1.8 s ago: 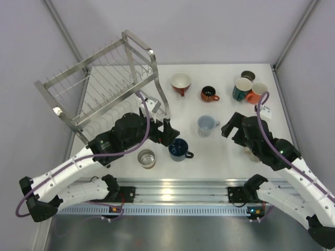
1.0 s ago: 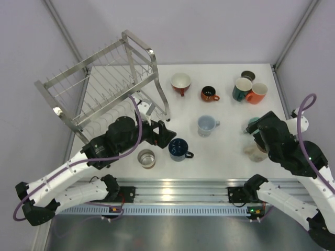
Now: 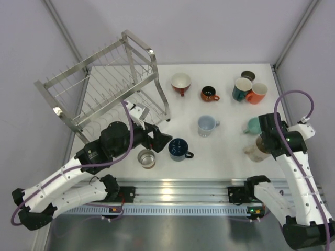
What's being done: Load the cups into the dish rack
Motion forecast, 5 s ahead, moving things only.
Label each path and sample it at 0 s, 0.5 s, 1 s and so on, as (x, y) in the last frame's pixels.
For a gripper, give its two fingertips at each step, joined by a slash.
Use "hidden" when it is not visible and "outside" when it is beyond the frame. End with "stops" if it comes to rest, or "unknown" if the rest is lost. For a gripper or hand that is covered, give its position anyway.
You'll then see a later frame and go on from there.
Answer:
tall cream patterned mug: (258, 150) (258, 150) (258, 150) (258, 151) (267, 142) (265, 122) (243, 110) (227, 108) (229, 111) (230, 111) (232, 112)
robot's left gripper: (156, 127)/(171, 137) (156, 128)/(171, 137) (157, 128)/(171, 137) (157, 128)/(171, 137) (158, 127)/(172, 136) (167, 127)/(180, 136) (184, 127)/(194, 136) (201, 122)/(207, 132) (218, 122)/(221, 131) (228, 123)/(229, 130) (231, 125)/(231, 127)
robot's right gripper: (272, 139)/(280, 151) (267, 152)/(274, 162) (266, 151)/(271, 159) (269, 154)/(270, 155) (287, 144)/(287, 145) (284, 125)/(285, 126) (244, 101)/(245, 101) (240, 102)/(240, 102) (239, 104)/(239, 104) (239, 105)/(239, 105) (242, 105)/(241, 105)

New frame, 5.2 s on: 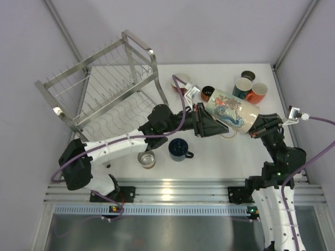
tall cream patterned mug: (232, 112) (214, 91) (196, 70) (175, 44) (135, 41) (112, 41) (118, 45) (122, 49) (122, 49) stops
robot's left gripper: (228, 128)/(229, 129) (214, 125)/(216, 127) (193, 99)/(196, 101) (169, 62)/(174, 64) (128, 50)/(133, 50) (112, 54)/(117, 54) (115, 59)/(120, 59) (120, 64)/(124, 64) (120, 65)/(125, 64) (119, 60)/(127, 59) (130, 61)/(138, 61)
robot's right gripper: (239, 109)/(239, 108) (235, 114)/(238, 112) (235, 118)/(243, 116) (235, 119)/(245, 118) (234, 121)/(244, 121) stops

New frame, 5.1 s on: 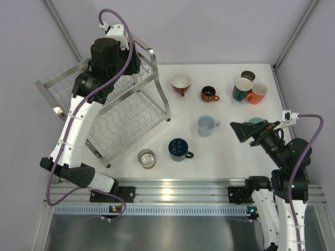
orange mug: (257, 93) (257, 93) (257, 93) (257, 93) (257, 93) (257, 93) (257, 93) (259, 93) (264, 89) (261, 81) (241, 93)
robot's left gripper: (131, 61)/(140, 61) (122, 58)/(143, 58) (143, 69)/(161, 74) (171, 101)/(186, 114) (158, 113)/(173, 125) (153, 118)/(168, 129) (153, 119)/(167, 129) (154, 119)/(168, 129) (156, 120)/(169, 130) (162, 121)/(174, 131) (180, 120)/(189, 131)
robot's right gripper: (232, 122)/(243, 122) (233, 121)/(245, 124) (241, 116)/(255, 128) (253, 105)/(265, 114) (270, 92)/(277, 100) (265, 89)/(271, 95) (261, 94)/(265, 99) (262, 98)/(263, 99) (274, 92)/(275, 93) (270, 81)/(271, 81) (246, 88)/(246, 88)

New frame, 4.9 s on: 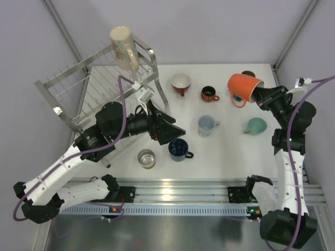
orange mug: (245, 88) (229, 105) (225, 112) (228, 115) (227, 117) (212, 111) (182, 84) (145, 57) (121, 49) (107, 53) (104, 56)
robot's left gripper: (176, 120)/(185, 131) (196, 118)/(202, 127) (218, 127)/(222, 136) (227, 127)/(229, 133) (226, 130)/(227, 131) (210, 123)/(211, 124) (181, 97)/(183, 98) (140, 71)/(143, 72) (119, 63)/(123, 63) (103, 61)/(106, 60) (105, 69)/(109, 69)
robot's right gripper: (250, 87)/(250, 87) (228, 99)/(228, 98) (226, 104)/(225, 103) (229, 107)/(229, 106) (228, 108)/(228, 106) (229, 110)/(232, 103) (230, 109)/(236, 104) (232, 110)/(240, 104) (232, 113)/(242, 107) (233, 115)/(245, 110) (233, 115)/(246, 111)

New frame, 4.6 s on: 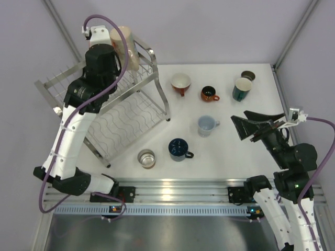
orange mug: (103, 54) (104, 57) (106, 60) stops
robot's left gripper: (104, 64)/(107, 63) (106, 70)/(109, 70) (107, 77)/(110, 76) (105, 76)/(111, 74) (111, 73)/(117, 71) (123, 66)/(133, 65) (162, 71)/(170, 75) (180, 109)/(187, 114) (171, 107)/(178, 114) stops
robot's right gripper: (233, 115)/(245, 111) (234, 115)/(246, 111) (233, 115)/(246, 111) (234, 115)/(247, 111) (233, 114)/(246, 111) (232, 113)/(245, 111) (232, 105)/(247, 110) (240, 85)/(256, 95) (253, 70)/(267, 80) (248, 76)/(259, 82) (245, 89)/(252, 92)

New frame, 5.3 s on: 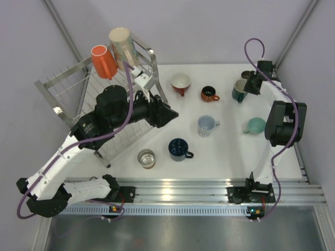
dark green mug: (241, 90) (238, 93) (232, 80) (221, 80) (223, 81) (220, 85) (216, 88) (216, 90) (216, 92) (210, 91) (191, 77)
robot's left gripper: (170, 107)/(178, 114) (169, 107)/(176, 114) (166, 105)/(175, 112) (175, 101)/(183, 109) (192, 98)/(197, 106) (205, 97)/(208, 105) (214, 100)/(216, 106) (215, 103)/(216, 104) (214, 105)/(215, 106) (209, 104)/(210, 105) (188, 89)/(190, 90)
robot's right gripper: (244, 91)/(247, 92) (243, 93)/(244, 94) (237, 81)/(238, 82) (223, 81)/(224, 82) (224, 78)/(224, 79) (220, 82)/(219, 82) (215, 85)/(215, 85) (214, 85)/(214, 85) (215, 89)/(213, 90) (218, 93)/(216, 94) (225, 97)/(223, 98)

